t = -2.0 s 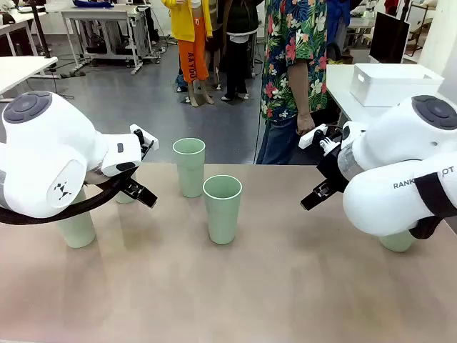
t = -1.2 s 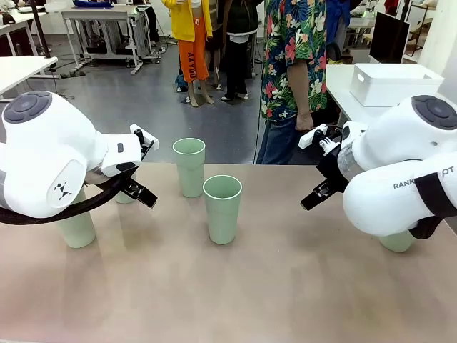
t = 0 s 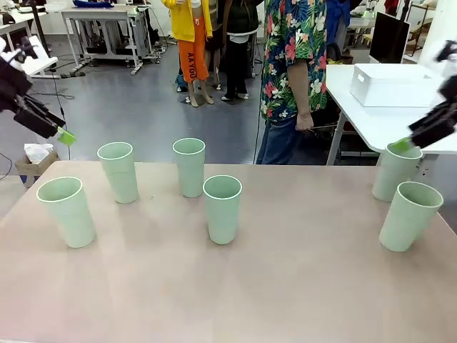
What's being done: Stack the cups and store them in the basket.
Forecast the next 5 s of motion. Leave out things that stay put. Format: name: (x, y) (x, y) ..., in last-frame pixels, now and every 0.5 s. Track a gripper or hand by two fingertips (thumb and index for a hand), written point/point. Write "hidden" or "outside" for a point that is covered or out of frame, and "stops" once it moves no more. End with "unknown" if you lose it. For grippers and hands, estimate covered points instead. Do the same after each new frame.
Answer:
hand on the left: (313, 127)/(307, 129) (313, 127)/(307, 129) (313, 127)/(307, 129) (313, 127)/(307, 129) (313, 127)/(307, 129) (313, 127)/(307, 129) (313, 127)/(307, 129) (313, 127)/(307, 129) (312, 126)/(306, 129) (298, 123)/(293, 125) (269, 128)/(264, 130)
robot's left gripper: (73, 140)/(64, 125) (63, 150)/(65, 131) (44, 154)/(48, 133) (35, 146)/(41, 127) outside outside stops
robot's right gripper: (403, 134)/(387, 150) outside/(455, 149) outside outside outside outside stops

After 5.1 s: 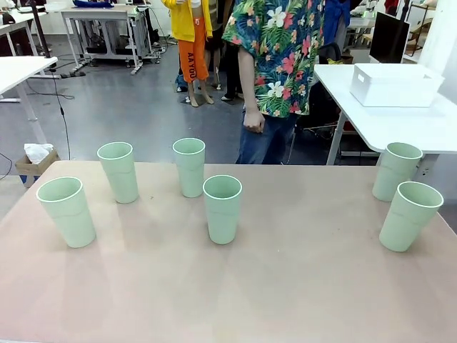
hand on the left: (263, 129)/(258, 131) (238, 143)/(233, 145) (204, 143)/(199, 146) (195, 144)/(189, 148) (193, 145)/(189, 149) (192, 145)/(187, 149) (190, 146)/(185, 149) (191, 146)/(186, 150) (195, 146)/(190, 149) (199, 145)/(194, 149) (201, 145)/(196, 148)
hand on the right: outside (292, 124)/(295, 126) (278, 134)/(282, 137) (272, 143)/(276, 145) (269, 148)/(274, 150) (268, 147)/(272, 149) (272, 144)/(275, 147) (275, 145)/(278, 147) (275, 147)/(278, 149) stops

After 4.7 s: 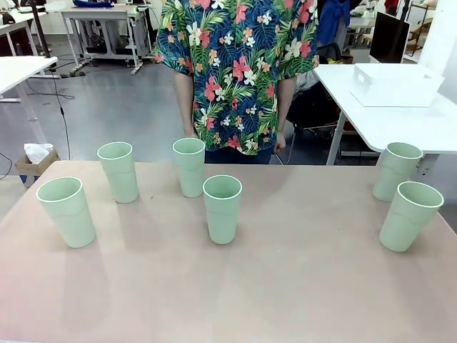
robot's left gripper: outside outside outside outside outside outside/(8, 177) outside/(18, 155) (3, 191)/(23, 165) (8, 195)/(27, 170) (17, 209)/(40, 186) (24, 216)/(49, 194)
robot's right gripper: outside outside (452, 144)/(456, 158) (441, 161)/(449, 173) (440, 158)/(449, 171) (426, 162)/(442, 174) (414, 160)/(428, 172) (412, 159)/(424, 171) (411, 159)/(424, 171) (403, 159)/(416, 172) (397, 167)/(410, 180)

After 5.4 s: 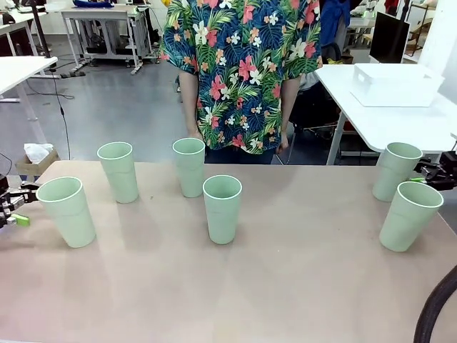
light green plastic cup: (68, 212) (68, 212) (68, 212) (68, 212) (68, 212) (71, 212) (76, 212) (80, 212) (82, 212) (84, 212) (84, 207)
robot's left gripper: (30, 222)/(56, 201) (32, 214)/(59, 192) (36, 217)/(63, 194) (48, 223)/(74, 200) (54, 228)/(80, 205) (65, 226)/(90, 202) (74, 229)/(98, 204) (80, 230)/(104, 206) (83, 232)/(106, 208) (84, 232)/(108, 207) (95, 223)/(106, 210)
robot's right gripper: (395, 168)/(408, 182) (397, 169)/(409, 182) (396, 168)/(409, 182) (395, 169)/(408, 183) (394, 169)/(407, 182) (393, 168)/(406, 181) (390, 167)/(403, 180) (387, 166)/(399, 179) (381, 167)/(393, 179) (379, 167)/(390, 178) (378, 170)/(383, 175)

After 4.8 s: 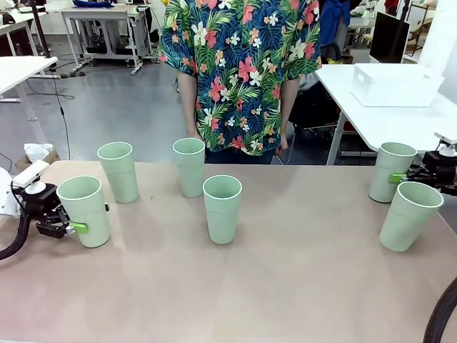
light green plastic cup: (84, 211) (83, 202) (83, 190) (79, 158) (86, 141) (108, 139) (109, 144) (100, 141) (91, 139) stops
light green plastic cup: (391, 171) (392, 171) (394, 163) (396, 142) (397, 135) (401, 144) (408, 147) (406, 151) (386, 165) stops
robot's left gripper: (91, 228)/(107, 211) (88, 220)/(107, 199) (89, 219)/(108, 198) (88, 178)/(104, 156) (95, 157)/(110, 134) (120, 156)/(132, 135) (123, 163)/(136, 140) (114, 161)/(128, 137) (106, 159)/(120, 136) stops
robot's right gripper: (378, 169)/(386, 176) (379, 166)/(390, 177) (380, 167)/(391, 177) (382, 136)/(393, 146) (380, 129)/(391, 140) (383, 138)/(396, 151) (387, 141)/(402, 157) (385, 144)/(400, 160) (365, 158)/(379, 174) stops

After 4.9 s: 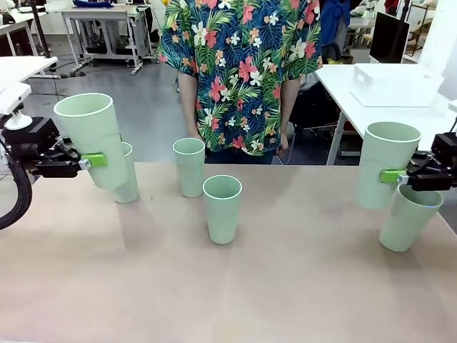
light green plastic cup: (410, 216) (410, 216) (410, 216) (406, 210) (384, 166) (365, 75) (383, 22) (397, 63) (402, 93) (398, 127) (393, 139)
light green plastic cup: (190, 167) (190, 167) (190, 167) (190, 167) (192, 158) (187, 102) (149, 14) (84, 37) (76, 75) (82, 107) (84, 115)
hand on the left: (203, 144)/(197, 148) (204, 143)/(198, 148) (210, 145)/(184, 144) (210, 147)/(175, 143) (206, 136)/(173, 136) (199, 69)/(162, 74) (162, 0)/(118, 1) (111, 5)/(52, 0) (106, 47)/(39, 5) (111, 81)/(37, 37) (110, 79)/(34, 55)
hand on the right: (277, 152)/(281, 154) (298, 149)/(304, 153) (351, 161)/(366, 167) (384, 166)/(406, 172) (375, 130)/(398, 135) (355, 49)/(380, 51) (365, 0)/(393, 0) (372, 29)/(408, 17) (375, 52)/(411, 45) (374, 90)/(403, 87) (362, 97)/(426, 92)

